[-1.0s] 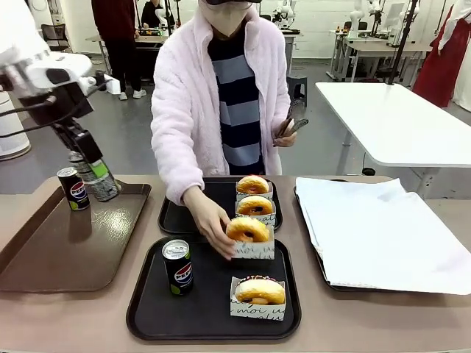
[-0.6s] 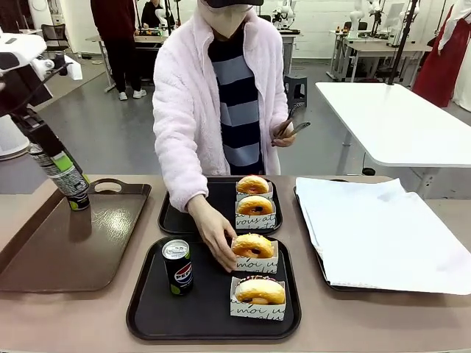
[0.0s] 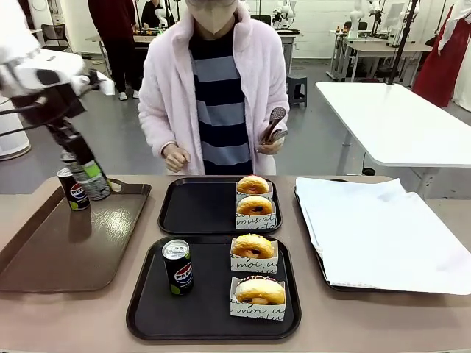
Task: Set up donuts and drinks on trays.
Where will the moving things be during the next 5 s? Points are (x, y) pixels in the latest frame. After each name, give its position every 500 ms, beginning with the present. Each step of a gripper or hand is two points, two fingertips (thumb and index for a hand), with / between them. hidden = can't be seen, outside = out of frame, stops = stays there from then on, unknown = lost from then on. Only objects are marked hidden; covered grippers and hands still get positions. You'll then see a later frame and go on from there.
black Pepsi can: (86, 175) (138, 177) (160, 185) (173, 189) (174, 191) (176, 193) stops
brown serving tongs: (272, 129) (255, 124) (251, 124) (256, 126) (261, 128) (265, 129) stops
hand on the right: (274, 135)/(260, 146) (257, 133)/(244, 143) (254, 132)/(241, 143) (260, 135)/(247, 146) (264, 137)/(251, 147) (269, 138)/(255, 148) stops
robot's left gripper: (98, 174)/(88, 165) (146, 177)/(134, 171) (167, 185)/(155, 178) (182, 190)/(169, 184) (186, 196)/(173, 188) (189, 197)/(172, 187) (190, 195)/(170, 183) (176, 168)/(153, 157) (145, 163)/(121, 155) (123, 162)/(98, 155) (116, 166)/(89, 159)

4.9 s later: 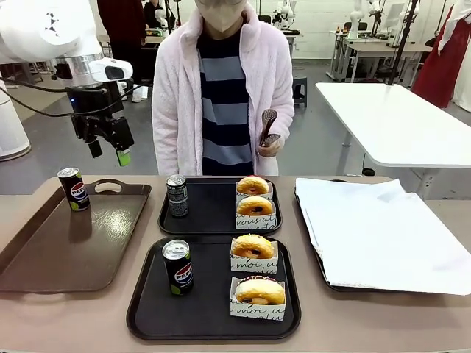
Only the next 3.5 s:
robot's left gripper: (124, 164)/(98, 157) (56, 184)/(23, 177) (40, 188)/(4, 182) (42, 189)/(6, 183) (21, 173)/outside outside outside outside

